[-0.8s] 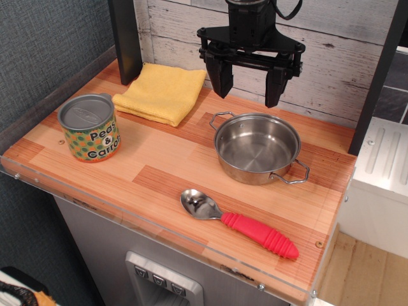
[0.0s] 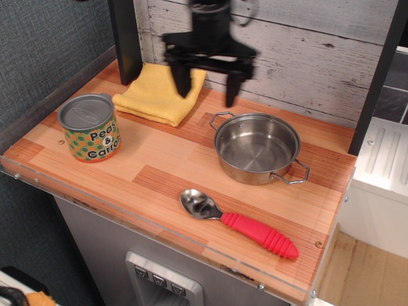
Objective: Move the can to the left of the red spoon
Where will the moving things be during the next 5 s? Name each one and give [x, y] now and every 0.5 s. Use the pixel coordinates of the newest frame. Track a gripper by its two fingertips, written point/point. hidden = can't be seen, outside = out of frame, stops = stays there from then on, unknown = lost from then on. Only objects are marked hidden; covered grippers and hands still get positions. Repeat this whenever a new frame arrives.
peas and carrots can: [90, 128] [90, 128] [90, 128] [97, 137] [103, 146] [110, 156] [117, 166] [123, 174] stops
black robot gripper: [184, 98]/[229, 107] [120, 90]/[164, 98] [80, 87]/[122, 92] [86, 101]/[129, 100] [93, 114]/[136, 109] [105, 124]/[148, 116] [121, 133]/[163, 122] [136, 133]/[179, 120] [148, 94]/[196, 92] [177, 77]/[228, 83] [183, 81]/[235, 91]

